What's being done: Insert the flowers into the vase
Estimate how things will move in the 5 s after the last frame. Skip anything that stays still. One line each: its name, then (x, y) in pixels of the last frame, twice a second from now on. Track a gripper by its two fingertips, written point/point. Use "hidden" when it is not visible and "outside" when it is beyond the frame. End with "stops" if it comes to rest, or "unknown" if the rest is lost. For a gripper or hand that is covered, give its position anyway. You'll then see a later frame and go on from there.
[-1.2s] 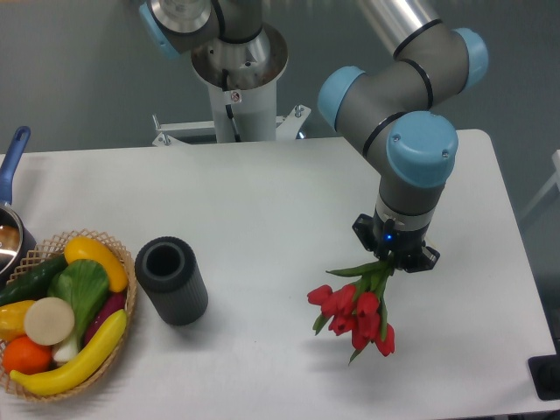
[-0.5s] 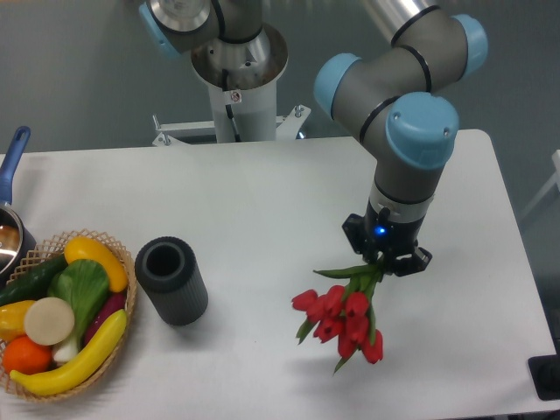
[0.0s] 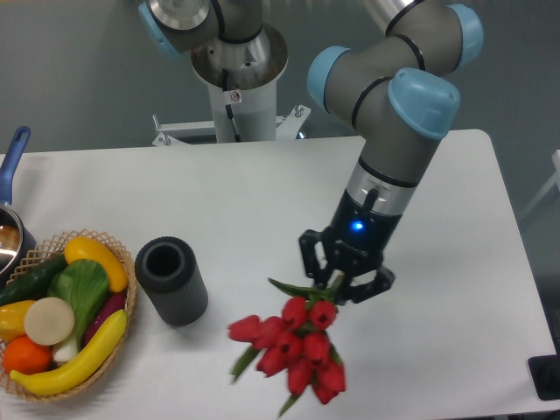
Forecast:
red tulip bouquet: (297, 338) (157, 302) (94, 223) (94, 221) (103, 238) (112, 252) (123, 257) (131, 259) (130, 254) stops
gripper: (325, 309)/(325, 309) (208, 300)/(208, 300) (121, 241)/(121, 241) (120, 237)/(120, 237) (130, 254)/(128, 252) (140, 269)/(135, 259) (153, 285)/(136, 256) (170, 287)/(141, 238) (219, 259)/(181, 214) (328, 229)/(275, 194) (418, 250)/(361, 232)

